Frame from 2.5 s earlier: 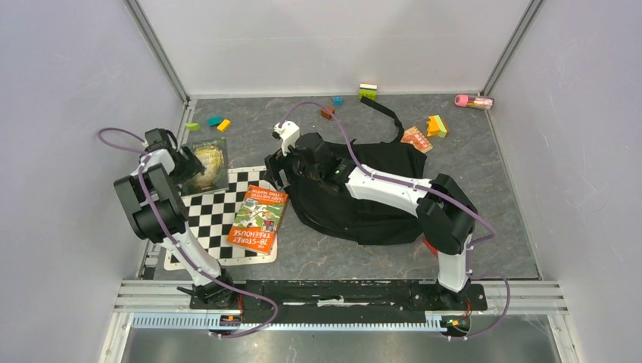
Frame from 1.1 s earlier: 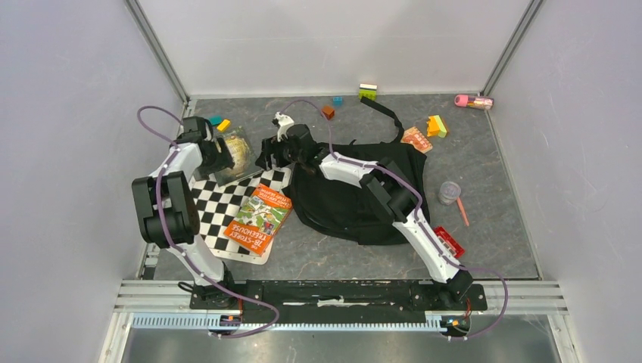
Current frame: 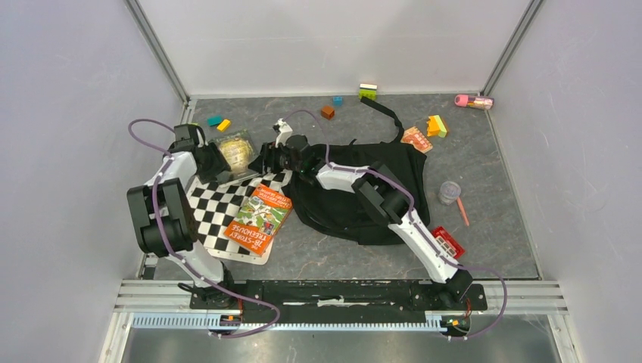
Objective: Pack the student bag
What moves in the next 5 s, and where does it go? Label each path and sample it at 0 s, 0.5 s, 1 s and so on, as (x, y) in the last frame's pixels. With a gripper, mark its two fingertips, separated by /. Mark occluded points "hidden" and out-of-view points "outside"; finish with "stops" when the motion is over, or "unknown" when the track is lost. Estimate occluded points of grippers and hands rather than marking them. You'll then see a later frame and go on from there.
green and gold book: (233, 157) (240, 168) (249, 181) (256, 191) (257, 191) (256, 187) (261, 184) (278, 171) (290, 161) (292, 163) (289, 156)
robot's left gripper: (219, 177)/(231, 169) (224, 184)/(236, 175) (229, 208)/(247, 190) (226, 204)/(244, 187) (234, 202)/(249, 187) (237, 202)/(249, 189) (223, 183)/(242, 168) (227, 170)/(247, 162) (260, 166)/(271, 167) (275, 168)/(277, 171) (279, 170)/(279, 171)
robot's right gripper: (248, 168)/(260, 163) (256, 169)/(266, 164) (266, 204)/(280, 194) (263, 186)/(279, 177) (265, 185)/(282, 177) (267, 181)/(275, 179) (269, 171)/(269, 171) (299, 158)/(299, 158) (316, 150)/(316, 150) (319, 152)/(319, 152) (321, 156)/(327, 148)

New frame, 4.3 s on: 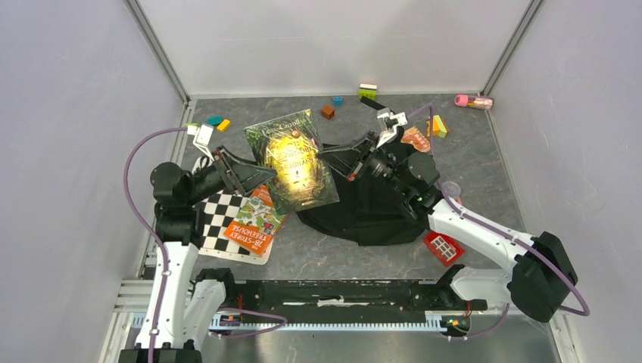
green and gold book: (292, 161) (292, 165) (279, 146) (249, 153) (242, 151) (244, 151) (249, 151) (276, 159) (311, 169) (340, 176) (326, 172)
black backpack: (357, 193) (357, 193) (357, 193) (357, 193) (357, 193) (359, 193) (362, 189) (370, 192) (381, 197) (390, 202) (380, 198)
robot's left gripper: (272, 166)/(276, 170) (278, 170)/(278, 171) (265, 141)/(266, 140) (244, 156)/(245, 155) (237, 153)/(238, 152) (238, 153)/(240, 152) (241, 153)/(243, 152) (270, 143)/(272, 143) (323, 170)/(325, 169) (330, 175)/(331, 174) (315, 177)/(317, 176)
robot's right gripper: (318, 152)/(318, 152) (321, 151)/(321, 151) (333, 162)/(353, 147) (316, 210)/(331, 191) (304, 215)/(316, 194) (316, 202)/(316, 202) (330, 182)/(330, 182) (359, 168)/(359, 168) (401, 159)/(401, 159) (395, 167)/(395, 167) (366, 158)/(366, 158)

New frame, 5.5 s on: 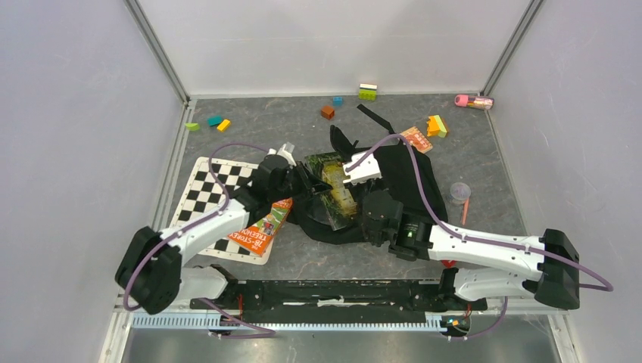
green and gold book: (336, 187) (343, 188) (349, 190) hidden hidden (371, 195) stops
robot's left gripper: (329, 189)/(331, 188) (342, 184)/(343, 183) (353, 196)/(354, 195) (376, 195)/(377, 194) (335, 193)/(358, 194) (254, 198)/(282, 193) (218, 219)/(240, 202) (222, 237)/(239, 216) (227, 229)/(237, 216) (231, 218)/(233, 215) (224, 201)/(226, 198)
robot's right gripper: (361, 162)/(361, 162) (362, 163)/(362, 163) (362, 164)/(362, 164) (361, 166)/(361, 166) (367, 170)/(367, 170) (369, 172)/(369, 172) (375, 182)/(375, 182) (387, 191)/(387, 191) (387, 194)/(387, 194) (388, 199)/(388, 199) (394, 207)/(395, 207)

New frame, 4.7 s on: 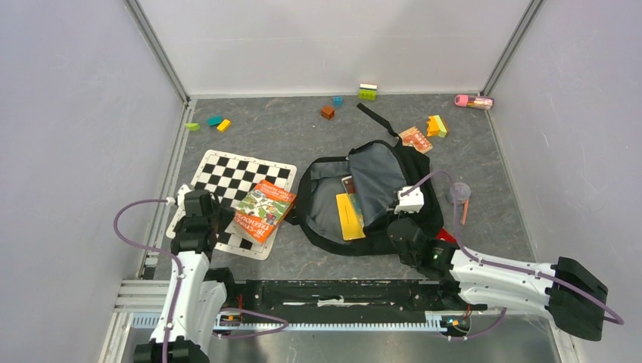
orange Treehouse book: (263, 212) (251, 205) (248, 190) (262, 183) (287, 201) (302, 226) (310, 227) (320, 215) (322, 206) (318, 198) (314, 193)
robot's left gripper: (230, 212)/(231, 210) (224, 194)/(226, 192) (223, 181)/(225, 179) (235, 160)/(238, 159) (273, 173)/(274, 173) (294, 201)/(295, 202) (296, 206)/(298, 207) (285, 187)/(298, 203) (283, 190)/(296, 198) (295, 187)/(304, 194) (290, 195)/(303, 200)
robot's right gripper: (392, 204)/(392, 204) (390, 207)/(408, 208) (394, 198)/(424, 200) (394, 184)/(427, 177) (324, 202)/(339, 171) (301, 218)/(305, 183) (295, 239)/(292, 213) (301, 216)/(301, 213) (331, 179)/(334, 176) (319, 176)/(322, 173) (316, 178)/(318, 175)

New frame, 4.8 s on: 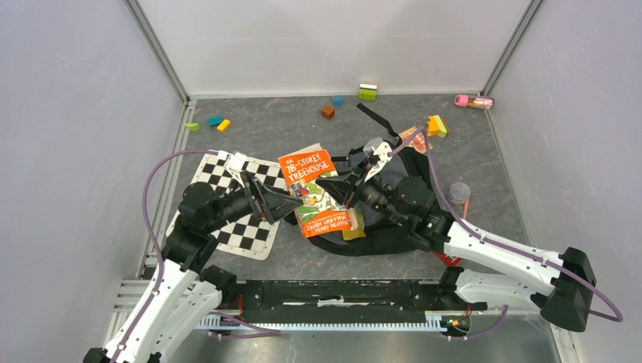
orange Treehouse book: (315, 193) (311, 193) (306, 197) (291, 206) (292, 215) (298, 210) (318, 190) (336, 185) (347, 191) (355, 197) (365, 198)
robot's left gripper: (291, 193)/(302, 199) (299, 192)/(306, 198) (295, 199)/(298, 200) (282, 209)/(286, 208) (284, 220)/(288, 219) (290, 212)/(294, 211) (307, 194)/(311, 193) (331, 194)/(334, 192) (342, 193)/(344, 191) (355, 201)/(358, 199) (381, 199)/(385, 198)
robot's right gripper: (317, 178)/(320, 175) (314, 177)/(317, 173) (316, 182)/(336, 161) (384, 161)/(415, 154) (402, 178)/(430, 176) (401, 171)/(401, 171) (411, 151)/(411, 151) (407, 144)/(407, 144) (405, 139)/(405, 139) (402, 138)/(402, 138) (399, 148)/(399, 148)

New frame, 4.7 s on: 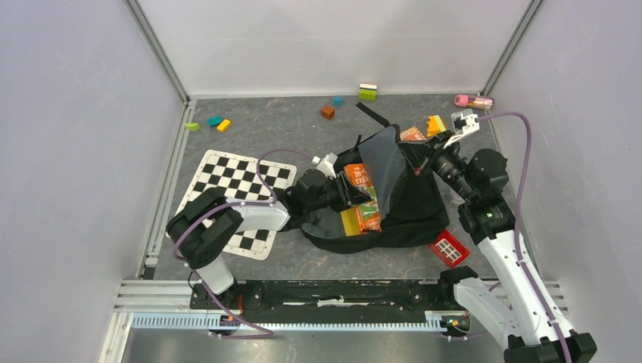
orange Treehouse book: (361, 199) (369, 197) (375, 196) hidden hidden hidden hidden hidden hidden hidden hidden
black backpack: (375, 194) (375, 194) (375, 195) (369, 199) (367, 200) (367, 200) (363, 200) (358, 201) (353, 204) (346, 204) (340, 204)
robot's left gripper: (366, 200)/(370, 198) (371, 198)/(387, 195) (307, 189)/(333, 188) (266, 194)/(291, 188) (279, 175)/(303, 168) (295, 184)/(318, 179) (309, 187)/(318, 186) (305, 203)/(305, 203) (307, 231)/(307, 231) (303, 232)/(324, 232) (256, 200)/(283, 194)
robot's right gripper: (401, 141)/(401, 141) (400, 147)/(400, 147) (393, 153)/(393, 153) (339, 192)/(339, 191) (320, 210)/(342, 190) (392, 186)/(423, 182) (405, 206)/(434, 210) (402, 201)/(406, 202) (380, 175)/(380, 175) (362, 164)/(383, 156) (332, 160)/(353, 143)

